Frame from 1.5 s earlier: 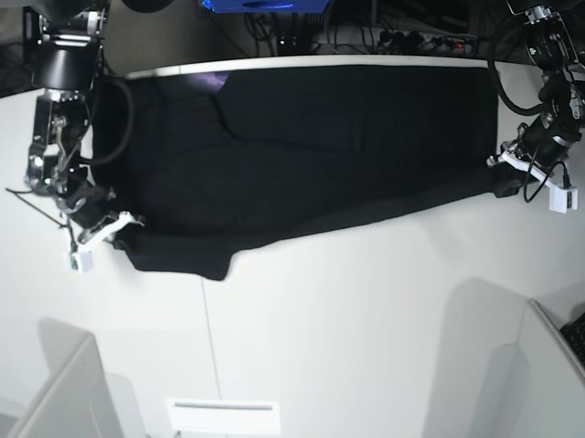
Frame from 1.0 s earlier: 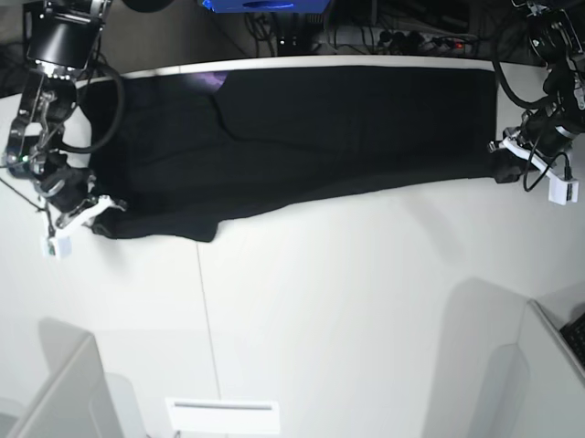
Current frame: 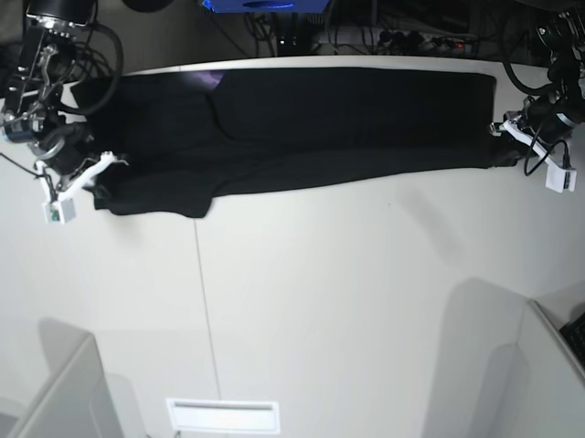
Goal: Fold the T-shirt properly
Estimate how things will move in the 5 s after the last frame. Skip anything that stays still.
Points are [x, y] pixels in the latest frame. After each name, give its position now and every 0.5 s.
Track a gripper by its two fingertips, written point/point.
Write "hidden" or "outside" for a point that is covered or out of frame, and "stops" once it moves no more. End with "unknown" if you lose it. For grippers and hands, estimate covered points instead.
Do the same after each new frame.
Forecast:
black T-shirt with sun print: [274, 132] [279, 128] [283, 124] [285, 122] [285, 122] [285, 122] [285, 122] [285, 134] [282, 179] [283, 191] [284, 192]
robot's left gripper: [494, 165]/[492, 165] [495, 160]/[494, 160] [495, 150]/[494, 150] [497, 147]/[495, 147] [496, 142]/[494, 142] [513, 144]/[477, 141] [479, 131]/[479, 131] [453, 119]/[452, 119] [450, 175]/[450, 175] [471, 207]/[471, 207] [517, 202]/[495, 209]
robot's right gripper: [109, 201]/[108, 201] [91, 187]/[91, 187] [91, 166]/[90, 166] [94, 138]/[93, 137] [94, 130]/[93, 130] [102, 131]/[86, 128] [100, 143]/[100, 142] [122, 143]/[121, 143] [113, 195]/[113, 195] [103, 233]/[103, 233] [108, 230]/[108, 229]

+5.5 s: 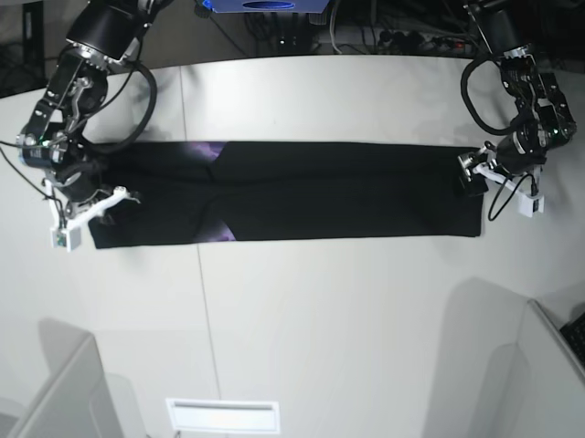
black T-shirt with sun print: [284, 192] [285, 192] [311, 191] [312, 191] [294, 191] [280, 192] [271, 192] stops
robot's left gripper: [494, 185]/[458, 197] [471, 187]/[462, 190] [499, 187]/[497, 188] [487, 193]/[484, 194] [421, 193]/[417, 192] [383, 186]/[379, 185] [334, 189]/[330, 188] [316, 193]/[312, 193] [315, 191]/[311, 190] [315, 191]/[311, 190] [301, 193]/[269, 184]
robot's right gripper: [112, 227]/[111, 226] [113, 222]/[112, 221] [130, 207]/[129, 207] stops

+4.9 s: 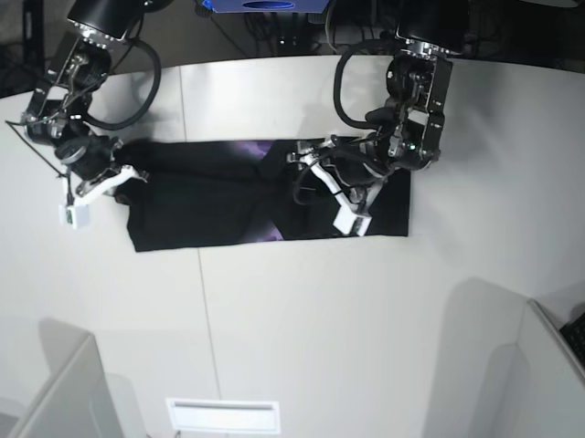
black T-shirt with sun print: [267, 192] [267, 192] [267, 192] [267, 192] [267, 192] [263, 192] [258, 193] [253, 194] [265, 196] [281, 196] [289, 195]
robot's left gripper: [313, 194]/[281, 187] [326, 213]/[315, 211] [472, 179]/[471, 179] [480, 163]/[480, 163] [448, 181]/[448, 181] [432, 179]/[432, 179] [420, 179]/[420, 179] [390, 199]/[390, 199] [382, 193]/[382, 193] [374, 191]/[374, 191] [342, 189]/[341, 188]
robot's right gripper: [131, 209]/[130, 209] [134, 205]/[134, 205] [156, 231]/[128, 218] [150, 219]/[125, 203] [174, 213]/[147, 201] [165, 207]/[162, 206] [146, 209]/[143, 208] [163, 225]/[159, 225] [193, 226]/[189, 226] [237, 231]/[233, 231] [256, 232]/[251, 233]

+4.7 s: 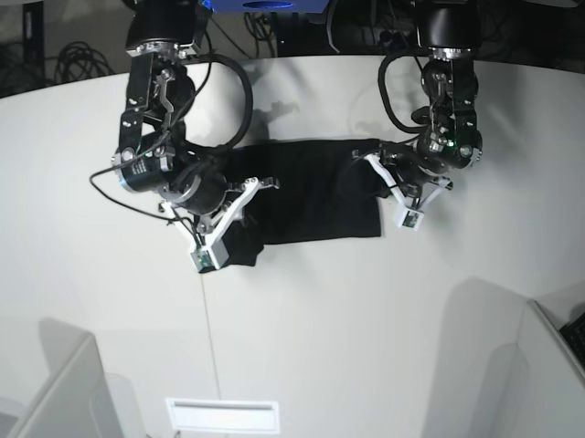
black T-shirt with sun print: [287, 195] [290, 195] [292, 195] [294, 194] [294, 194] [294, 193] [293, 193] [304, 192] stops
robot's left gripper: [369, 191]/[369, 191] [343, 191]/[342, 191] [345, 192]/[345, 192] [350, 190]/[349, 190] [363, 189]/[363, 189] [429, 169]/[429, 169] [488, 157]/[488, 157] [486, 156]/[486, 156] [467, 167]/[467, 167] [428, 181]/[390, 176] [398, 193]/[360, 191]
robot's right gripper: [254, 228]/[250, 228] [256, 233]/[252, 233] [297, 226]/[292, 227] [310, 226]/[305, 227] [320, 223]/[316, 224] [320, 216]/[316, 217] [333, 220]/[308, 224] [382, 199]/[358, 209] [294, 244]/[294, 244] [233, 220]/[233, 220] [233, 219]/[233, 219]

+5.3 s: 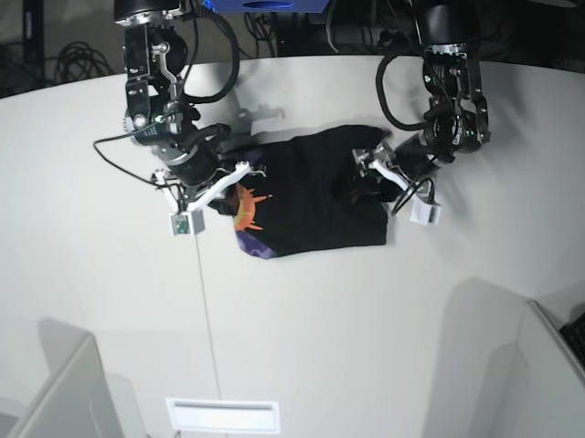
black T-shirt with sun print: [308, 193] [308, 193] [310, 186] [308, 183] [303, 172] [293, 156] [289, 156] [285, 156] [281, 156] [276, 155] [273, 163]
robot's left gripper: [375, 197]/[338, 198] [364, 201]/[339, 204] [348, 191]/[343, 191] [344, 192]/[338, 190] [334, 192]/[329, 188] [318, 184]/[317, 177] [302, 198]/[302, 190] [282, 197]/[284, 189] [274, 193]/[277, 186] [270, 195]/[272, 187] [261, 226]/[274, 188]
robot's right gripper: [231, 219]/[231, 219] [231, 220]/[231, 220] [181, 218]/[181, 217] [138, 189]/[137, 189] [129, 162]/[129, 162] [97, 139]/[97, 139] [94, 127]/[94, 127] [94, 130]/[94, 130] [94, 133]/[94, 133] [100, 133]/[100, 133] [99, 143]/[99, 143]

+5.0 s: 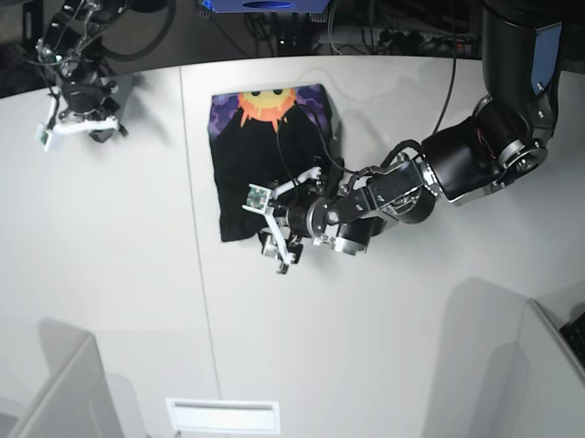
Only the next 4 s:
robot's left gripper: [261, 226]/[274, 188] [241, 314]/[239, 268] [315, 285]/[315, 284] [367, 156]/[367, 156] [373, 70]/[373, 70] [373, 0]/[373, 0] outside outside outside
robot's right gripper: [99, 143]/[99, 143] [106, 143]/[106, 143] [94, 170]/[94, 170] [90, 133]/[90, 133] [84, 85]/[84, 85] [92, 26]/[92, 26] outside outside [173, 9]/[173, 9]

